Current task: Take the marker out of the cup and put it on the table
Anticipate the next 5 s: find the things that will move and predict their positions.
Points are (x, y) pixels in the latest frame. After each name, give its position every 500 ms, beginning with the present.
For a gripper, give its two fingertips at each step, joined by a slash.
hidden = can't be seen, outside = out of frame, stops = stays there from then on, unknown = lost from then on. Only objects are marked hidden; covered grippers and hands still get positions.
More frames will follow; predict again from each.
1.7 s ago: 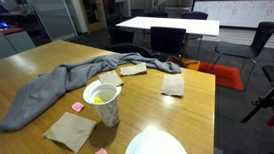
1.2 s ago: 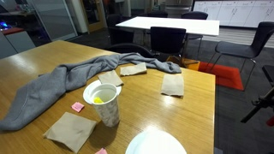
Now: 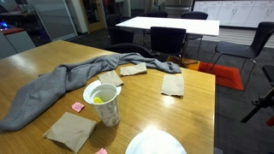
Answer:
gripper: outside outside outside (129, 3)/(133, 14) (124, 38)/(127, 58) (119, 62)/(122, 87) (118, 63)/(119, 88) (122, 64)/(122, 85) (115, 69)/(113, 82) (110, 77)/(108, 85) (106, 82)/(103, 90)

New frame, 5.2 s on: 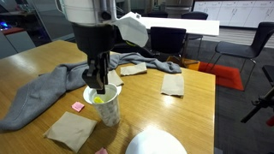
yellow highlighter marker: (105, 111) (105, 111) (105, 111) (105, 111) (105, 111) (105, 111) (105, 110) (105, 110) (105, 109) (103, 99) (99, 80)
gripper: (104, 84)/(101, 92) (103, 87)/(99, 96) (105, 87)/(102, 96) (103, 89)/(100, 97) (103, 91)/(100, 99) (102, 93)/(100, 100) (102, 95)/(99, 102) (101, 98)/(99, 102) (100, 97)/(99, 102) (98, 90)/(96, 94) (95, 71)/(93, 74)

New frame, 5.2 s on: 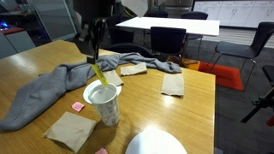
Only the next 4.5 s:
yellow highlighter marker: (98, 72) (106, 46) (137, 47) (162, 67) (177, 91) (180, 107) (178, 111) (176, 112) (175, 112) (173, 113)
gripper: (94, 58)/(92, 62) (102, 26)/(99, 29) (135, 31)/(134, 34) (160, 53)/(159, 55) (174, 80)/(173, 83) (173, 95)/(172, 98) (172, 98)/(169, 102) (171, 89)/(162, 99) (167, 72)/(155, 83) (172, 47)/(159, 56)

